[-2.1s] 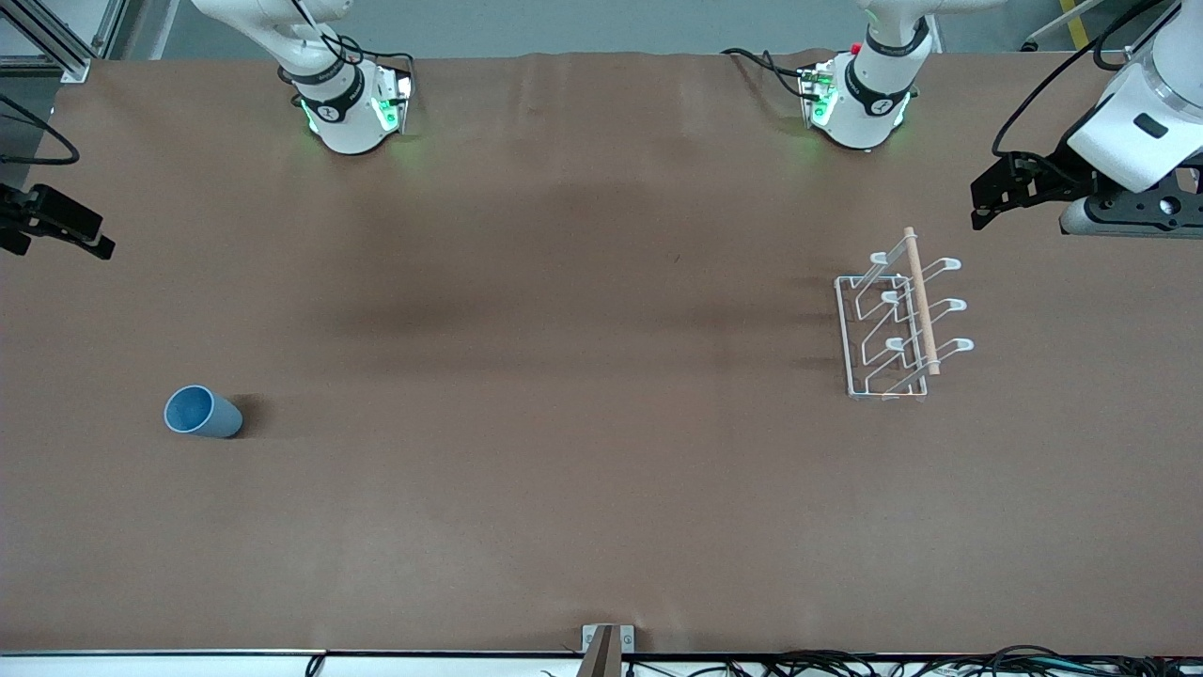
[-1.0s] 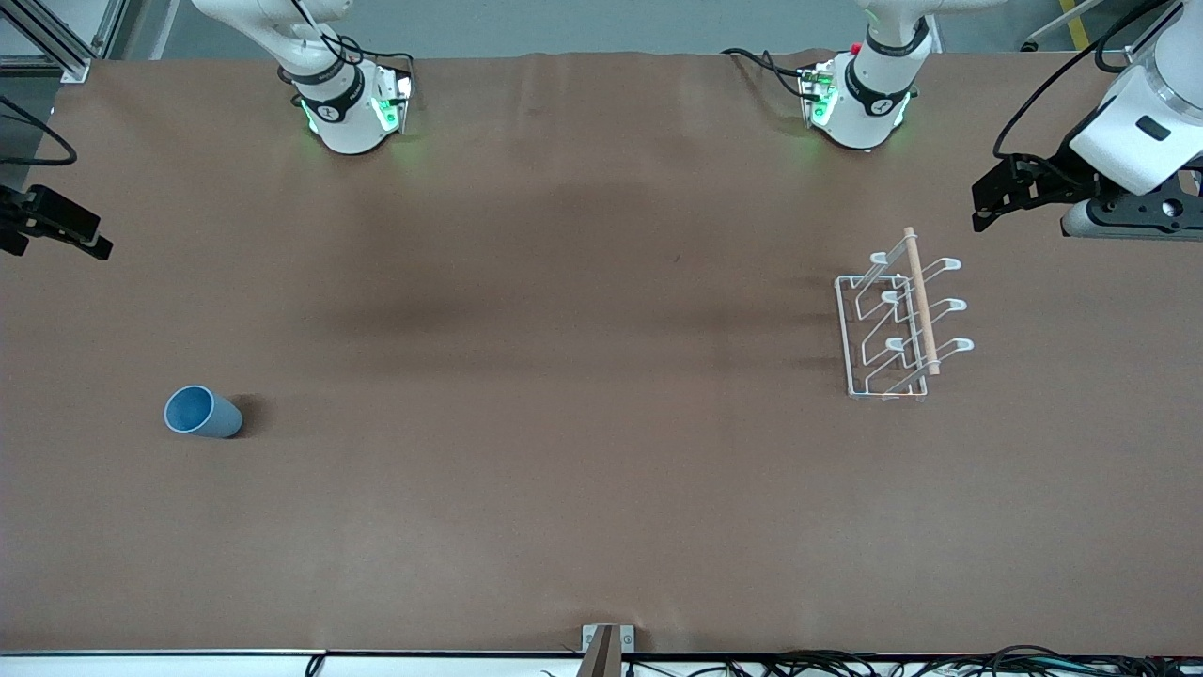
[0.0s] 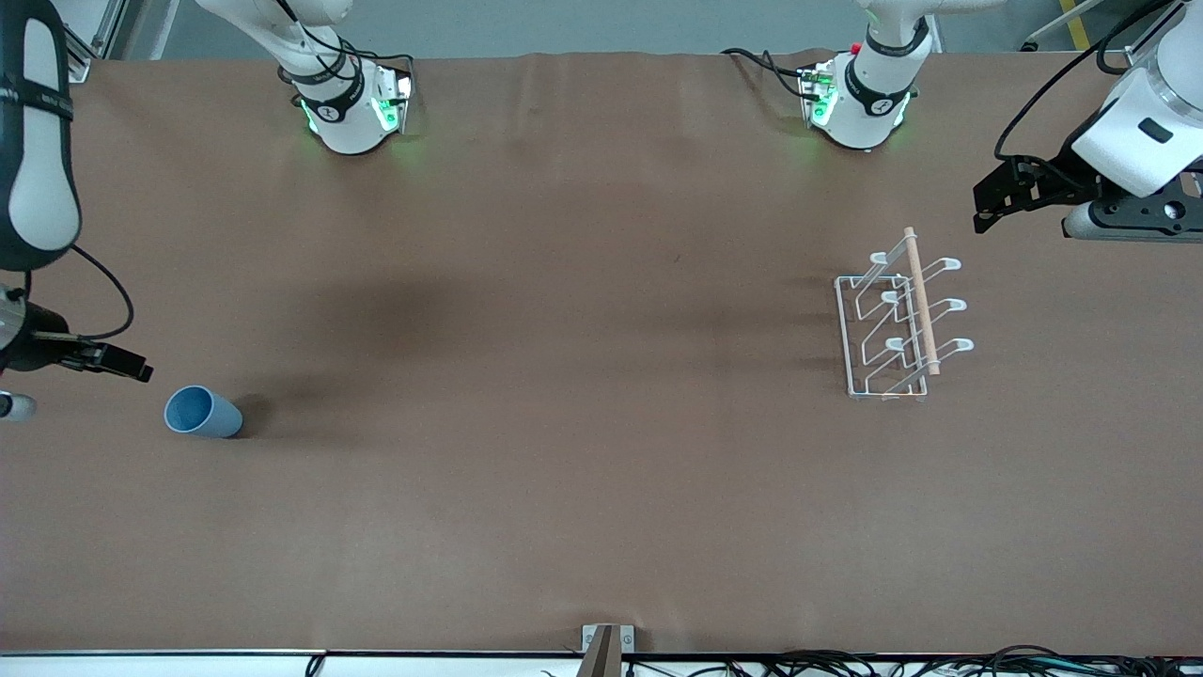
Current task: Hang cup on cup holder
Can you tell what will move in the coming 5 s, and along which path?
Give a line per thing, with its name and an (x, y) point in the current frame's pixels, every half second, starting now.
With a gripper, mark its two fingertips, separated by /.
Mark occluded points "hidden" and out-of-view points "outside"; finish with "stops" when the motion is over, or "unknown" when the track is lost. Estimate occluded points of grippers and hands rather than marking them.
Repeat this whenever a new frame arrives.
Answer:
blue cup: (203, 412) (203, 412) (203, 412) (206, 410) (210, 407) (262, 375) (391, 319) (489, 278) (575, 263) (613, 248) (616, 247)
robot's left gripper: (980, 227)/(1061, 231) (980, 227)/(1060, 231) (974, 226)/(1055, 230) (972, 226)/(1054, 230) (972, 226)/(1054, 230) (971, 227)/(1052, 231) (965, 232)/(1045, 237) (937, 228)/(1016, 238) (801, 197)/(876, 224) (663, 155)/(726, 198) (625, 195)/(668, 251)
robot's right gripper: (84, 363)/(143, 373) (110, 381)/(160, 393) (140, 398)/(180, 409) (174, 400)/(193, 405) (192, 400)/(194, 401) (237, 374)/(239, 374) (377, 323)/(378, 322) (479, 279)/(480, 279) (568, 262)/(569, 262) (603, 247)/(604, 247) (606, 245)/(607, 245)

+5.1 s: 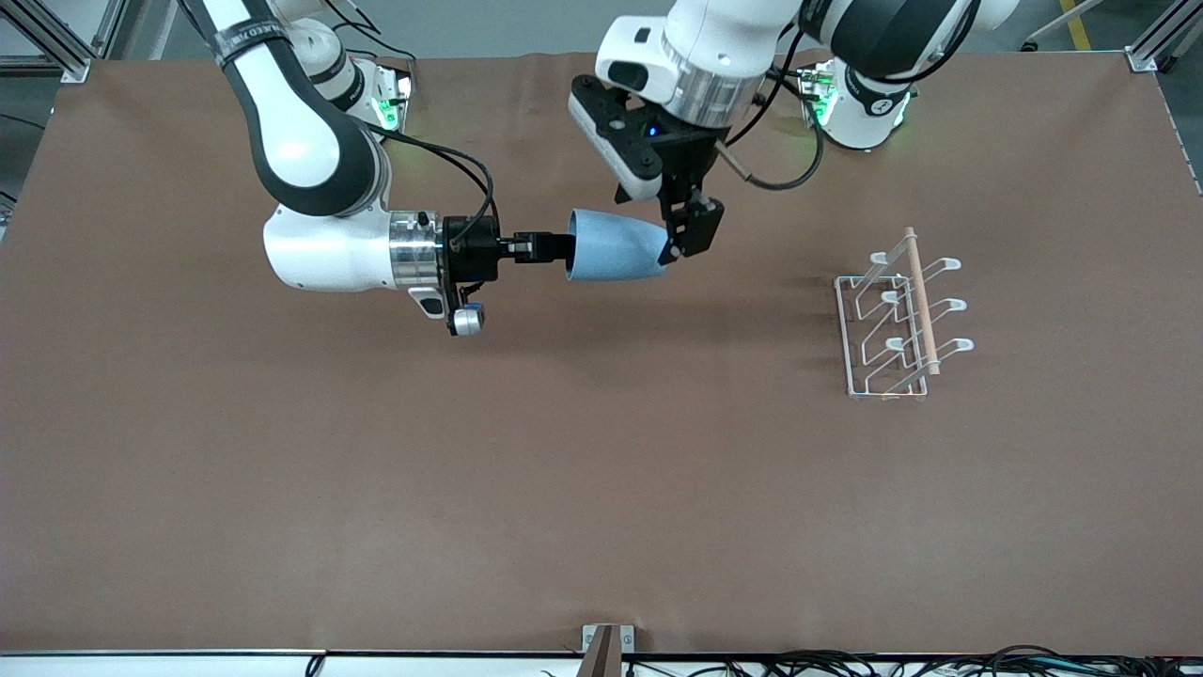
blue cup: (617, 246) (618, 248) (619, 248) (620, 248) (633, 250) (726, 292) (843, 345) (910, 347) (941, 331) (928, 325) (920, 330)
robot's left gripper: (622, 204)/(662, 261) (617, 221)/(644, 280) (608, 231)/(628, 289) (612, 238)/(626, 288) (626, 235)/(638, 285) (709, 266)/(722, 315) (848, 326)/(859, 377) (927, 332)/(932, 384) (945, 307)/(957, 357) (936, 305)/(949, 351) (932, 311)/(944, 355)
robot's right gripper: (606, 245)/(607, 245) (607, 247)/(607, 247) (609, 245)/(609, 245) (609, 244)/(610, 244) (598, 243)/(607, 243) (526, 291)/(540, 289) (367, 350)/(401, 349) (219, 368)/(269, 368) (195, 349)/(254, 347) (144, 319)/(211, 315) (98, 283)/(172, 279)

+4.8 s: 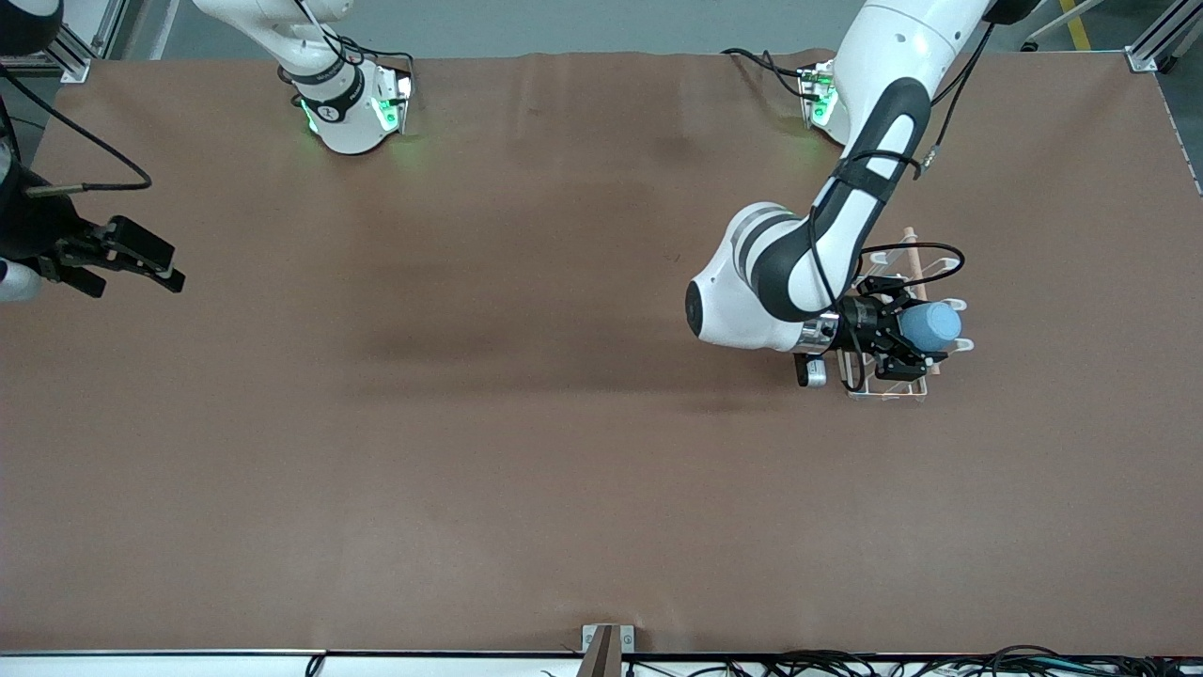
blue cup: (923, 329) (916, 331) (908, 333) (906, 331) (913, 331) (898, 340) (884, 347) (878, 353) (874, 357) hidden (872, 354)
robot's left gripper: (934, 309)/(946, 355) (928, 311)/(941, 354) (920, 317)/(933, 357) (919, 316)/(933, 356) (926, 314)/(940, 355) (927, 314)/(941, 354) (918, 310)/(936, 358) (881, 305)/(916, 343) (817, 319)/(874, 335) (829, 357)/(900, 363) (900, 333)/(983, 332)
robot's right gripper: (107, 291)/(179, 287) (98, 284)/(173, 281) (102, 285)/(176, 282) (105, 281)/(178, 278) (101, 270)/(173, 268) stops

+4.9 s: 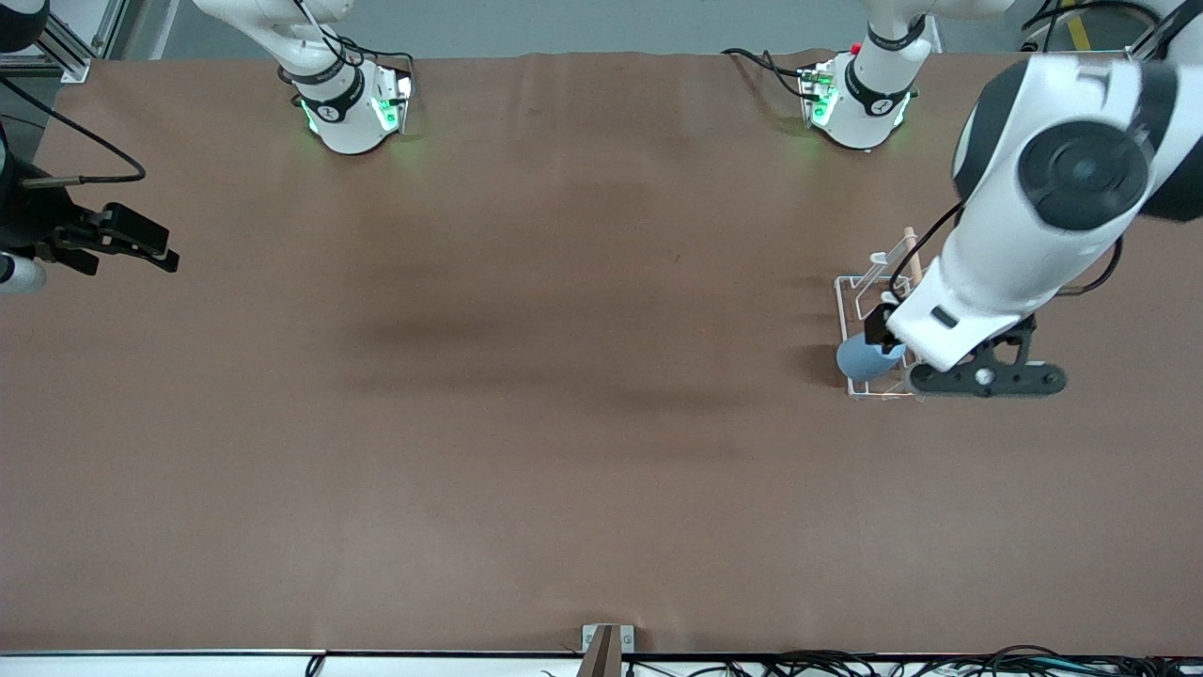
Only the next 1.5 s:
robot's left gripper: (888, 346)/(969, 346) (971, 294)/(1053, 291) (992, 229)/(1074, 226) (994, 211)/(1074, 208)

